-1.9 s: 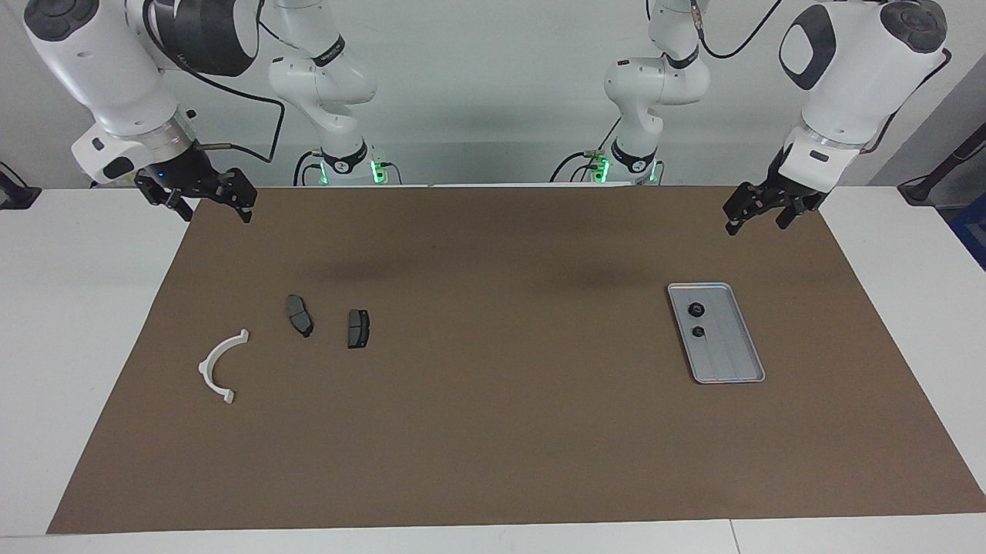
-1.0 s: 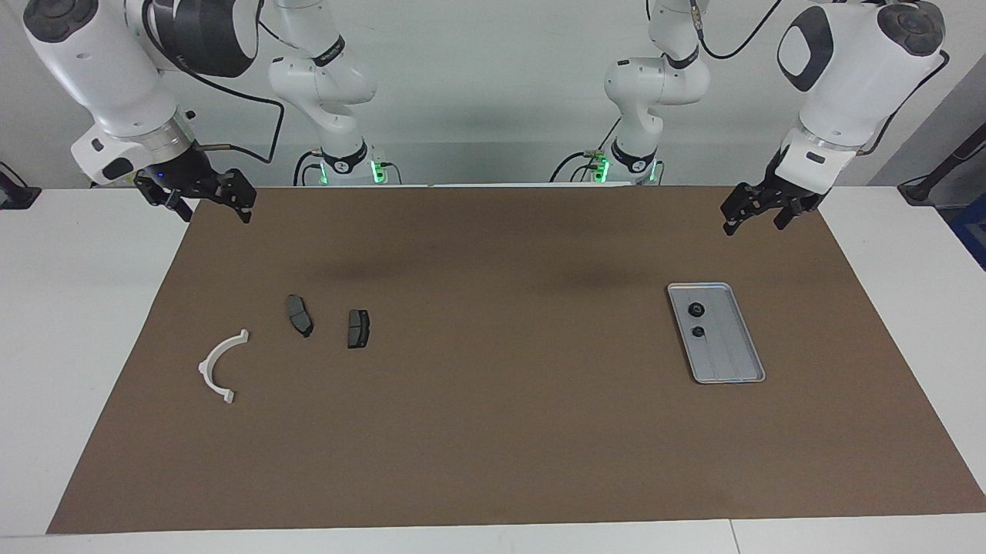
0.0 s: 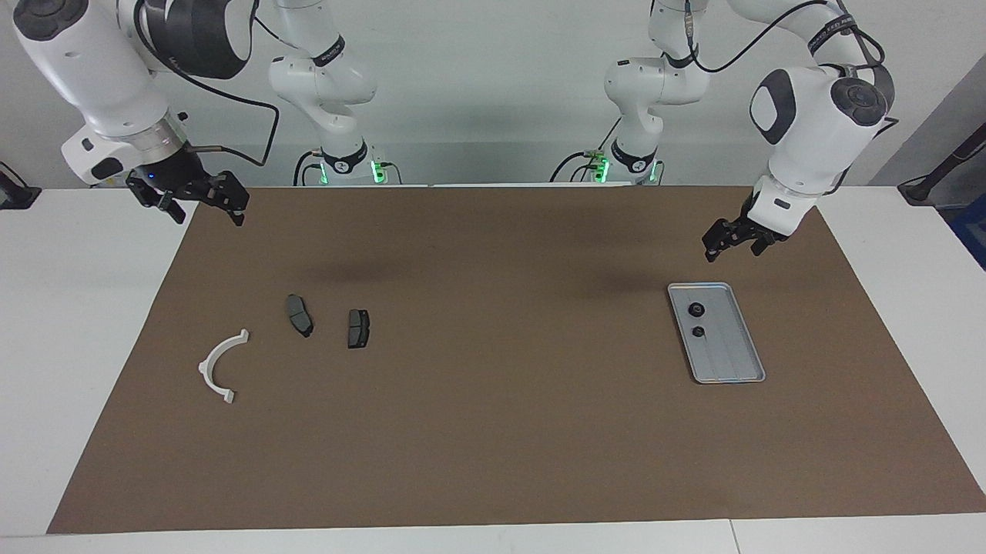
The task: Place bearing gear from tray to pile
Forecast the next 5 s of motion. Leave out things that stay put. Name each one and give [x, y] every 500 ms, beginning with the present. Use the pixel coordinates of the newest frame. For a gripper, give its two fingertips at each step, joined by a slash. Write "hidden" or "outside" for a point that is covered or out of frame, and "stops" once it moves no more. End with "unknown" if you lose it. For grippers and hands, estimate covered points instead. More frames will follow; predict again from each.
larger black bearing gear: [696, 309] [696, 309] [696, 309] [696, 309] [696, 309] [696, 309] [696, 309] [696, 309] [695, 309] [646, 310] [574, 314]
robot's left gripper: [712, 259]/[754, 252] [715, 270]/[753, 264] [710, 291]/[745, 285] [694, 309]/[724, 302] [686, 314]/[715, 306] [681, 315]/[710, 308] [684, 315]/[709, 308] [685, 315]/[704, 310] [689, 314]/[703, 311] [668, 319]/[680, 313] [569, 319]/[581, 311]

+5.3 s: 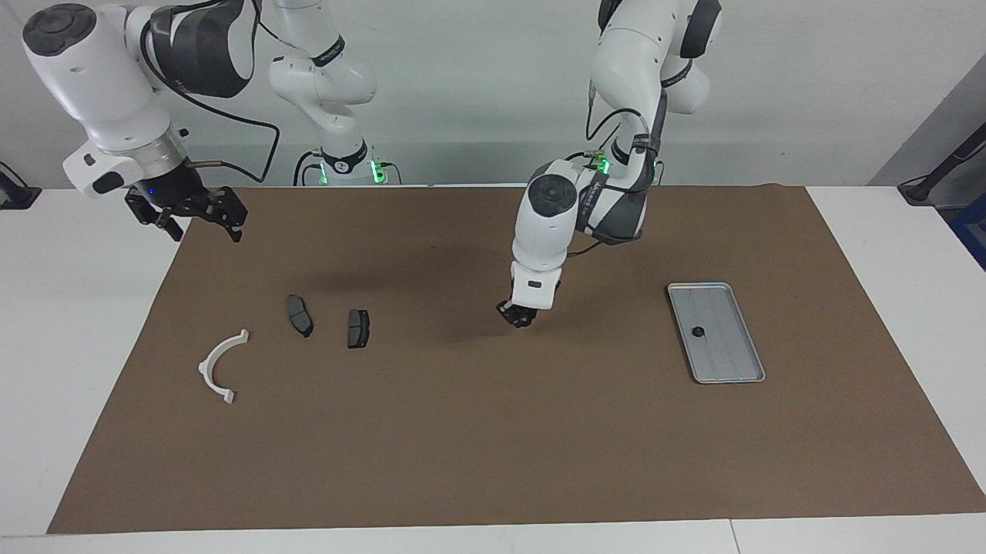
robot's left gripper: [517, 326]/[530, 318] [508, 325]/[520, 317] [508, 328]/[520, 320] [508, 331]/[520, 323] [506, 333]/[523, 321] [540, 345]/[569, 320] [634, 351]/[667, 331] [695, 343]/[728, 331] [688, 337]/[714, 329] stops
robot's right gripper: [181, 237]/[236, 238] [172, 241]/[227, 242] [196, 273]/[251, 272] [221, 288]/[274, 287] [215, 293]/[270, 292] [226, 301]/[279, 300] [359, 298]/[409, 301] [453, 288]/[500, 287] [488, 307]/[531, 304] [496, 326]/[539, 323] [497, 324]/[539, 321]

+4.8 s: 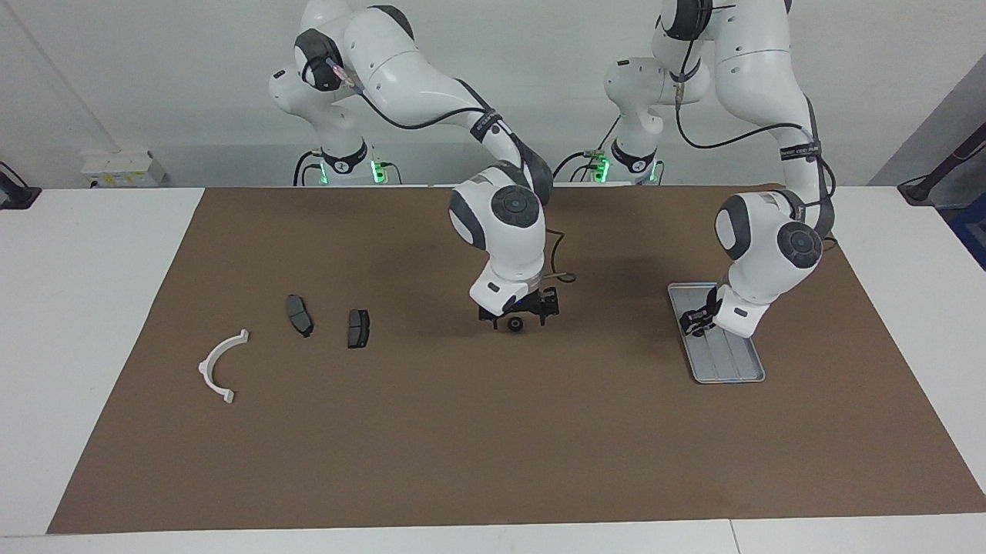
larger black bearing gear: [515, 323] [515, 323] [515, 323] [515, 323] [515, 323] [515, 323] [515, 323] [514, 325] [487, 335] [396, 357] [285, 369]
smaller black bearing gear: [698, 331] [698, 331] [698, 331] [698, 331] [698, 331] [692, 330] [682, 329] [672, 329] [635, 327] [559, 320] [506, 322]
robot's left gripper: [687, 333]/[709, 326] [688, 338]/[710, 332] [688, 337]/[710, 330] [692, 335]/[703, 332] [693, 334]/[702, 332] [694, 332]/[703, 329] [678, 333]/[686, 330] [675, 333]/[683, 329] [642, 333]/[650, 328] [554, 323]/[562, 317] [507, 326]/[515, 321]
robot's right gripper: [497, 326]/[540, 323] [493, 326]/[534, 323] [496, 319]/[536, 316] [505, 318]/[545, 314] [502, 322]/[542, 318] [502, 325]/[539, 322] [503, 328]/[533, 325] [510, 328]/[526, 327] [493, 338]/[510, 337] [381, 366]/[400, 363] [280, 373]/[299, 369]

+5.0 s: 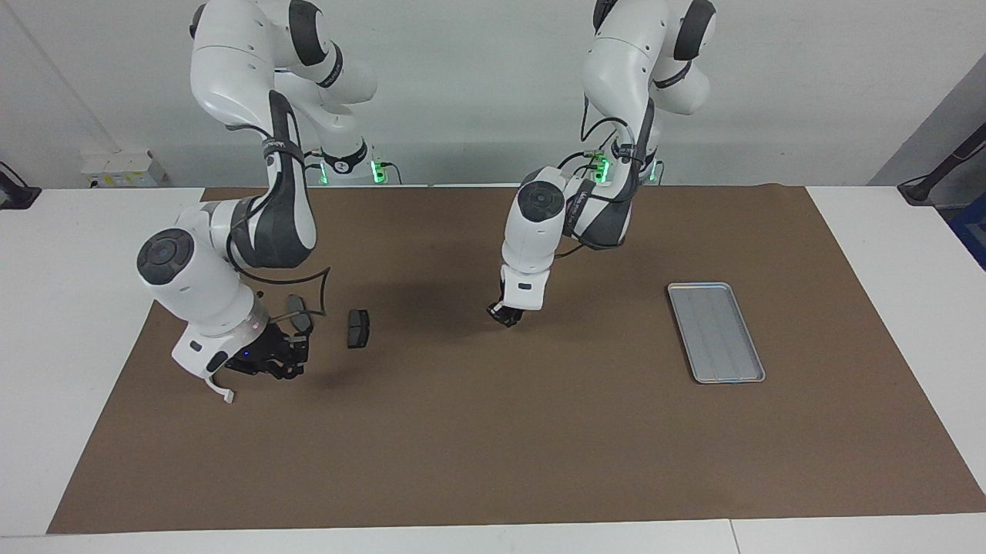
robot's left gripper: [507, 325]/[515, 320] [510, 330]/[518, 324] [509, 333]/[516, 327] [507, 334]/[515, 328] [501, 340]/[528, 320] [558, 339]/[584, 312] [660, 308]/[687, 281] [725, 277]/[755, 254] [728, 251]/[760, 231] [739, 258]/[773, 242] [737, 263]/[773, 249]
robot's right gripper: [282, 375]/[301, 370] [281, 369]/[298, 365] [265, 367]/[282, 363] [266, 369]/[282, 364] [258, 370]/[283, 364] [258, 368]/[299, 358] [334, 333]/[383, 326] [441, 295]/[487, 289] [484, 301]/[527, 294] [489, 320]/[531, 313] [496, 326]/[537, 318]

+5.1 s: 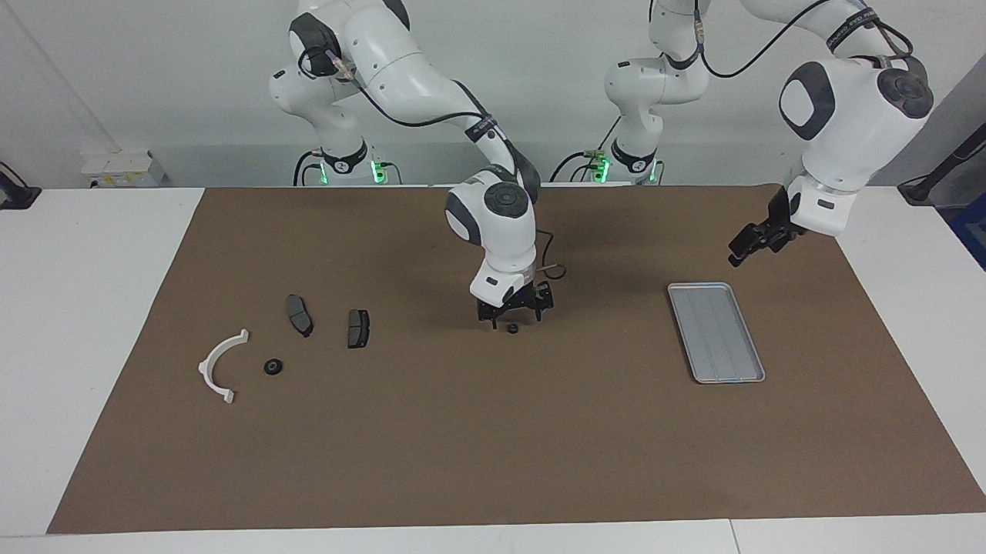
smaller black bearing gear: [513, 328] [513, 328] [513, 328] [512, 328] [511, 330] [458, 353] [373, 374] [322, 377] [316, 370] stops
robot's left gripper: [737, 262]/[773, 249] [738, 262]/[775, 249] [743, 262]/[779, 248] [739, 257]/[776, 243] [742, 236]/[782, 224] [752, 236]/[796, 225] stops
robot's right gripper: [496, 327]/[536, 319] [496, 331]/[533, 324] [495, 333]/[532, 327] [501, 334]/[527, 330] [509, 334]/[519, 332] [462, 358]/[474, 355] [350, 384]/[363, 380] [307, 380]/[319, 377] [308, 373]/[320, 370] [309, 370]/[324, 366] [283, 347]/[331, 339]

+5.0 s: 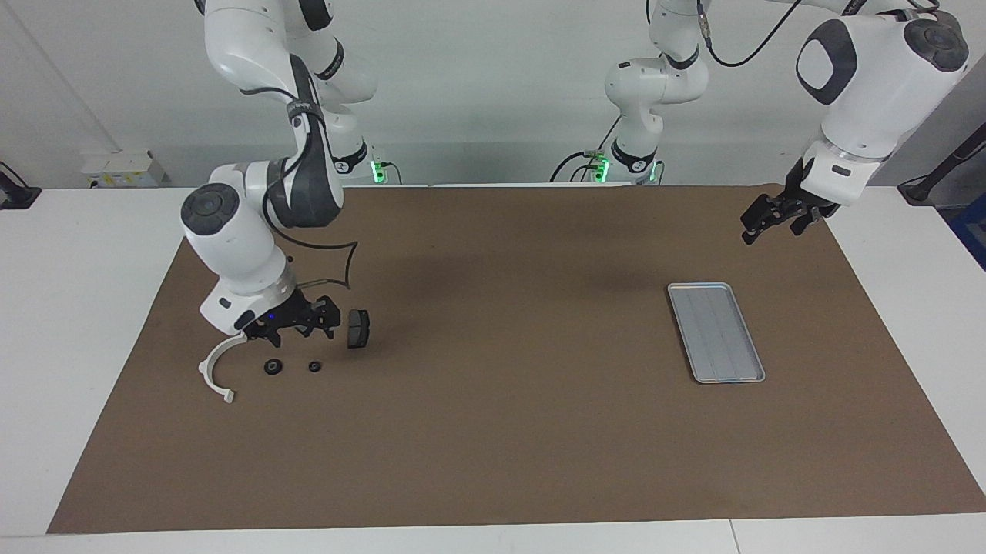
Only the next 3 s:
robot's right gripper: [281, 344]/[330, 336] [237, 287]/[293, 281] [222, 240]/[280, 236] [222, 225]/[279, 222] [213, 219]/[271, 216] [210, 217]/[267, 216] [203, 215]/[260, 216]

